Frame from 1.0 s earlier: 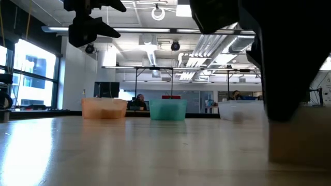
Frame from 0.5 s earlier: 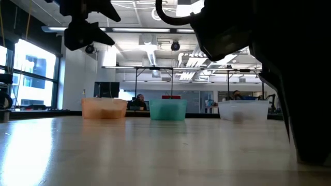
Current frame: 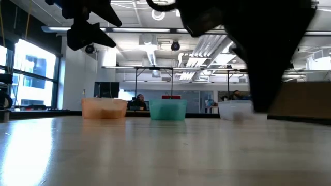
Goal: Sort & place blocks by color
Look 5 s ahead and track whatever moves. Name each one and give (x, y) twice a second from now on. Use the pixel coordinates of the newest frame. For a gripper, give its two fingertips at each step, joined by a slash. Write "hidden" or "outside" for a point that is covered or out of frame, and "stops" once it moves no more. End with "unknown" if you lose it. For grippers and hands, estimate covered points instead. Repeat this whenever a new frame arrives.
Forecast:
brown wooden block: (302, 100) (263, 83) (224, 67) (211, 58) (237, 75) (238, 97) (242, 105) (241, 112) (242, 115) stops
robot's left gripper: (115, 45)/(120, 26) (119, 58)/(125, 49) (121, 55)/(128, 50) (117, 47)/(123, 42) (117, 44)/(123, 39) (120, 33)/(126, 28) (119, 34)/(125, 29) (115, 21)/(120, 13) (110, 15)/(113, 5) (105, 10)/outside (98, 10)/outside
robot's right gripper: (268, 111)/(267, 110) (202, 76)/(204, 75) (191, 66)/(194, 65) (200, 62)/(203, 61) (229, 77)/(233, 75) (231, 97)/(236, 97) (236, 103)/(242, 103) (233, 103)/(239, 104) (230, 103)/(237, 104) (220, 92)/(231, 95) (213, 64)/(223, 69)

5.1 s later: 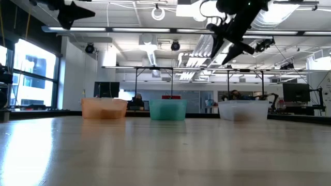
robot's left gripper: (96, 14)/(93, 1) (94, 44)/(92, 32) (95, 58)/(93, 48) stops
robot's right gripper: (211, 60)/(221, 65) (197, 32)/(205, 42) outside/(206, 10) outside/(242, 10) (257, 42)/(255, 54) (260, 53)/(257, 64) stops

